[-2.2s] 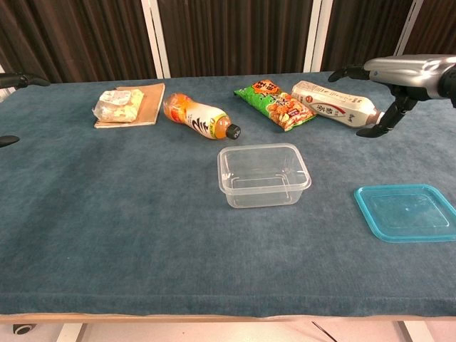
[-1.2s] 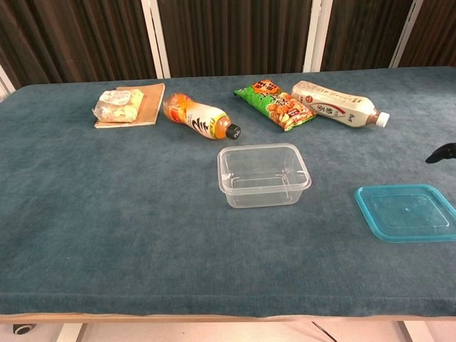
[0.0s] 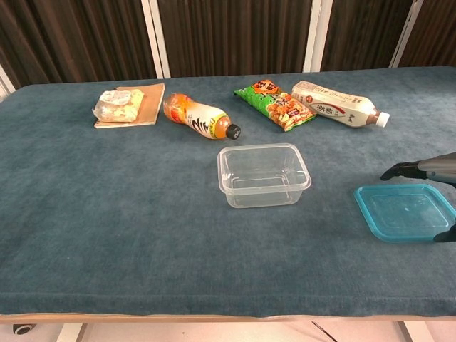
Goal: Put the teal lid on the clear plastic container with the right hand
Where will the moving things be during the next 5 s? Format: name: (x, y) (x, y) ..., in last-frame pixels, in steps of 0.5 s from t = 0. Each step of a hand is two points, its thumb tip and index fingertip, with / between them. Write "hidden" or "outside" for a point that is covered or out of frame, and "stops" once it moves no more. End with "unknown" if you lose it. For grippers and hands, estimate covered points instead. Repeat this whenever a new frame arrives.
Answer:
teal plastic lid: (409, 212) (408, 212) (406, 210) (403, 200) (374, 174) (300, 137) (274, 151) (265, 157) (261, 162) (260, 168) (259, 169)
right robot hand: (435, 239)/(382, 178) (430, 243)/(378, 182) (427, 242)/(376, 180) (422, 232)/(374, 170) (389, 206)/(348, 144) (313, 166)/(280, 107) (285, 181)/(257, 122) (274, 187)/(249, 129) (268, 191)/(244, 134) (268, 197)/(244, 141) (270, 197)/(243, 139)

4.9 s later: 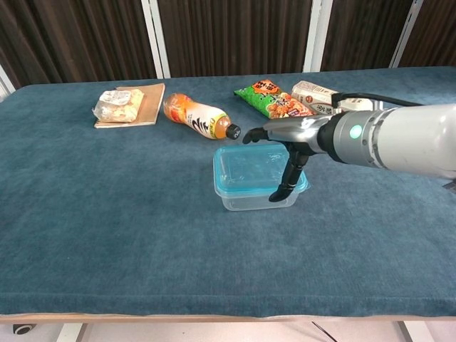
teal plastic lid: (259, 169) (259, 169) (259, 169) (259, 170) (261, 172) (264, 177) (263, 178) (263, 180) (263, 182) (262, 181) (264, 177)
clear plastic container: (259, 178) (259, 178) (259, 178) (259, 179) (261, 181) (264, 185) (264, 186) (263, 188) (263, 189) (263, 189) (264, 185)
right robot hand: (270, 199)/(244, 142) (271, 188)/(238, 128) (252, 163)/(234, 148) (252, 163)/(235, 155) (253, 165)/(236, 157) (261, 169)/(242, 165) (270, 188)/(249, 185) (271, 196)/(249, 192) (272, 199)/(248, 194) (273, 196)/(248, 189) (277, 182)/(246, 165)

